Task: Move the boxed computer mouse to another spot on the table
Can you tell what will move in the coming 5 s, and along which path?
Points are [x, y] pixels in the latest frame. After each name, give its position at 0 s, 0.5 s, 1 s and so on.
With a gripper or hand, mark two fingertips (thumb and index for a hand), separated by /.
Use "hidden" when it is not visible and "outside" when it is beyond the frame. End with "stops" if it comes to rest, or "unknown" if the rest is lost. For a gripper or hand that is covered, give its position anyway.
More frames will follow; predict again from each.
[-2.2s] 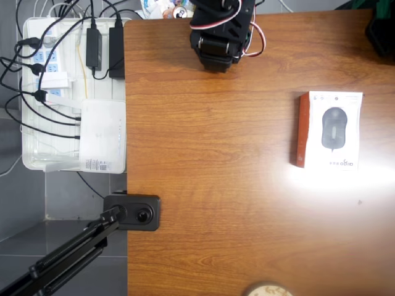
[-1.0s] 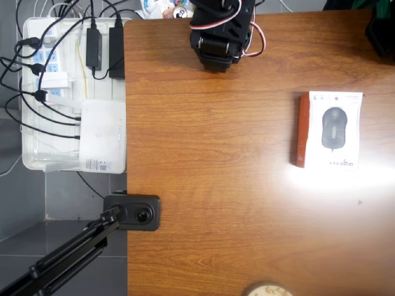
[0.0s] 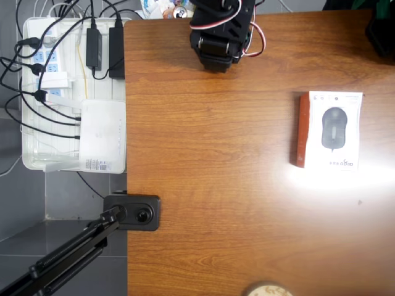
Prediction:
boxed computer mouse: [330, 131] [330, 131] [330, 131] [330, 131] [330, 131] [330, 131] [330, 131] [330, 131] [281, 131] [220, 132] [173, 128]
black robot gripper: outside outside outside outside [394, 214]/[394, 182] [327, 173]/[389, 146] [300, 149]/[376, 131] [289, 133]/[361, 123] [248, 124]/[306, 131] [200, 117]/[242, 143] [163, 106]/[191, 147]

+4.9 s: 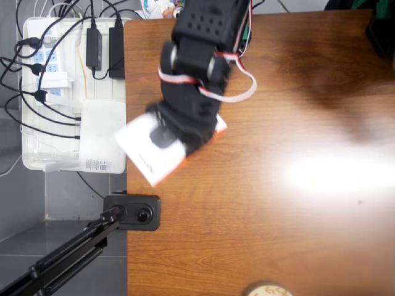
boxed computer mouse: [172, 133] [180, 105] [180, 121] [179, 123] [179, 126] stops
black robot gripper: [162, 111]/[191, 152] [167, 88]/[194, 126] [168, 105]/[192, 140] [159, 109]/[190, 149] [149, 113]/[188, 158] [150, 158]/[196, 193] [170, 225]/[216, 234] [206, 129]/[225, 136] [208, 60]/[225, 60] outside outside
human hand: outside [389, 109]/[394, 104] [381, 128]/[393, 120] [386, 127]/[394, 127] [390, 127]/[394, 135] [393, 127]/[394, 139] outside outside outside outside outside

